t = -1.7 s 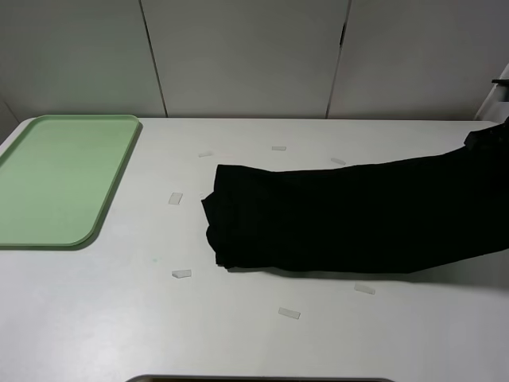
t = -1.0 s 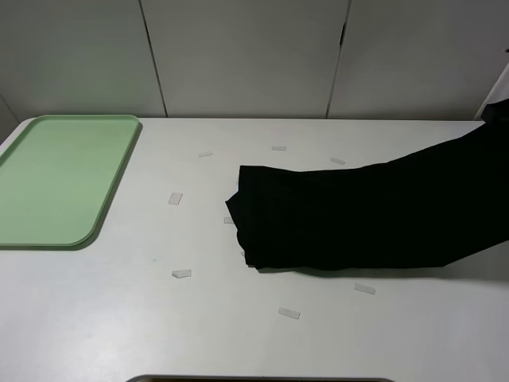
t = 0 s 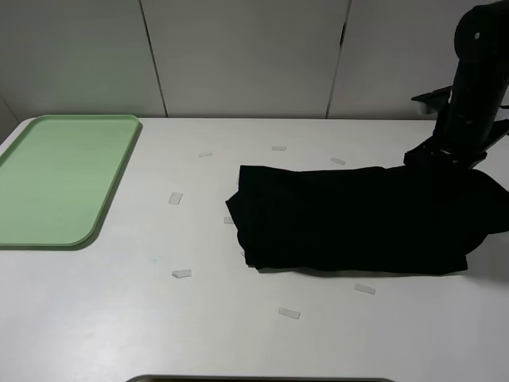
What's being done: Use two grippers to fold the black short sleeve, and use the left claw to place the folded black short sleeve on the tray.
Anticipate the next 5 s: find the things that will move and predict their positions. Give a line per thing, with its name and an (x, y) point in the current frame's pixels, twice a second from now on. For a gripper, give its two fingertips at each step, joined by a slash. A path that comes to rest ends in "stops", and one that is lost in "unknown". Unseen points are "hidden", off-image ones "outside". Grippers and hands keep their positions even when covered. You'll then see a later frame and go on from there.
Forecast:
black short-sleeve shirt: (362, 217) (358, 217) (354, 217) (349, 216) (349, 216) (349, 216) (348, 217) (346, 219) stops
right gripper: (437, 184)/(445, 185) (425, 184)/(433, 185) (408, 183)/(423, 184) (378, 172)/(431, 169) (421, 145)/(483, 134) (444, 161)/(503, 160) (411, 176)/(464, 177) (369, 187)/(417, 186) (373, 171)/(421, 168) (401, 151)/(457, 147) (446, 155)/(505, 155)

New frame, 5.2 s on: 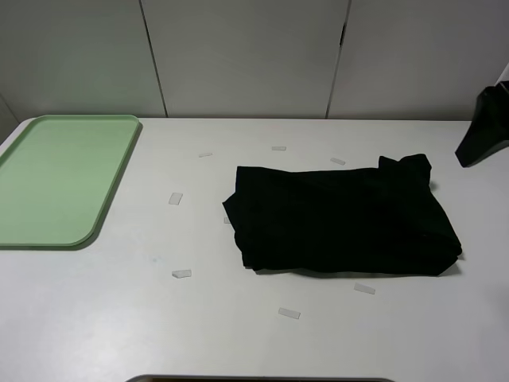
left gripper: outside outside outside outside outside outside outside outside outside (67, 162)/(121, 157) (155, 173)/(216, 170)

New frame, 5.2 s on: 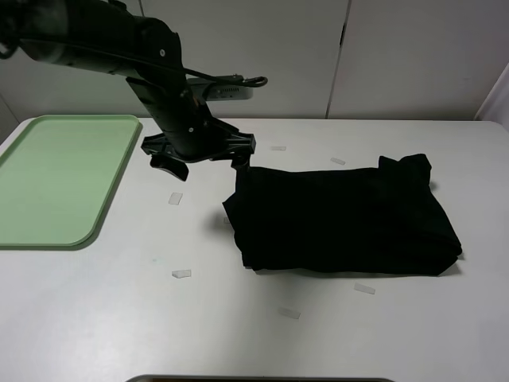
black short-sleeve shirt: (343, 219) (343, 219) (343, 219) (343, 219) (346, 219) (350, 219) (350, 220) (341, 222) (321, 222) (284, 221) (245, 218)
left gripper: (185, 179)/(243, 176) (214, 201)/(271, 196) (225, 208)/(277, 203) (237, 212)/(282, 208) (248, 210)/(270, 208) (254, 209)/(265, 207) (256, 209)/(263, 207) (246, 207)/(254, 206) (227, 192)/(235, 190) (193, 173)/(202, 172) (160, 157)/(170, 156)

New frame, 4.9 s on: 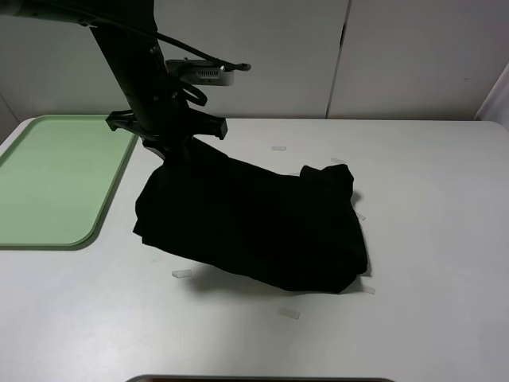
black short-sleeve shirt: (254, 219) (218, 216) (211, 221) (228, 233) (244, 237) (248, 236) stops
left gripper: (168, 160)/(177, 158) (137, 149)/(147, 147) (148, 154)/(159, 152) (192, 171)/(203, 170) (227, 182)/(238, 180) (226, 185)/(277, 178) (213, 168)/(282, 162) (213, 178)/(281, 173) (221, 203)/(283, 198) (214, 187)/(279, 184) (188, 173)/(256, 173)

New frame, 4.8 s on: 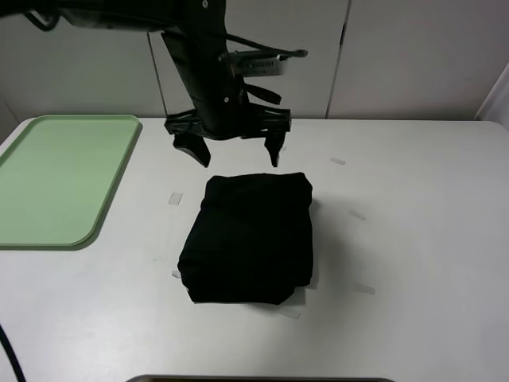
left gripper: (206, 166)/(275, 166) (152, 189)/(219, 186) (164, 214)/(229, 210) (176, 239)/(239, 234) (173, 246)/(235, 243) (160, 241)/(223, 238) (176, 250)/(236, 243) (193, 253)/(246, 244) (199, 251)/(244, 243) (214, 245)/(227, 243) (211, 244)/(220, 243)

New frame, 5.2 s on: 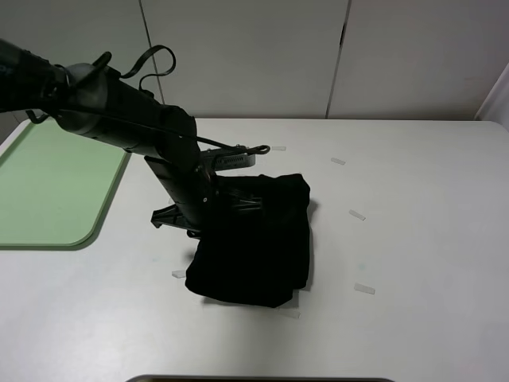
black short-sleeve shirt: (251, 240) (199, 221) (157, 204) (115, 182) (80, 171) (58, 171) (50, 176) stops
left gripper: (209, 244)/(218, 243) (157, 214)/(166, 212) (112, 197)/(121, 196) (69, 172)/(78, 171) (28, 163)/(37, 161) (7, 169)/(15, 166) (1, 171)/(18, 163) (0, 156)/(31, 145) (0, 161)/(36, 150) (0, 174)/(36, 165) (0, 162)/(37, 153)

